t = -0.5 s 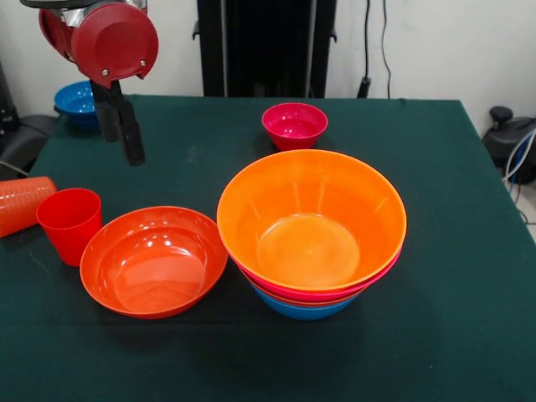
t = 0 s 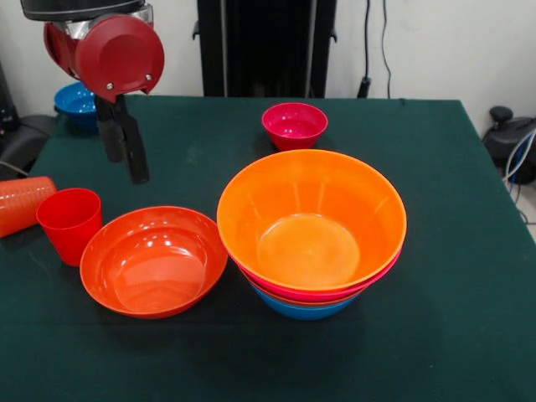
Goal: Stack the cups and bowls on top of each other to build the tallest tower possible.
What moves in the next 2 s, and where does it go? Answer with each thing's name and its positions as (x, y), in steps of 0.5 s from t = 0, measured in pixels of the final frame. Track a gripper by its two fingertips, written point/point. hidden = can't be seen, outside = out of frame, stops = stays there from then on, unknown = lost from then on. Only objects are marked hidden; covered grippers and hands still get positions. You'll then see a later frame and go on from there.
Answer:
gripper: (138, 177)/(120, 160) (140, 196)/(123, 178) (145, 212)/(129, 194) (169, 221)/(152, 203) (174, 231)/(159, 213)

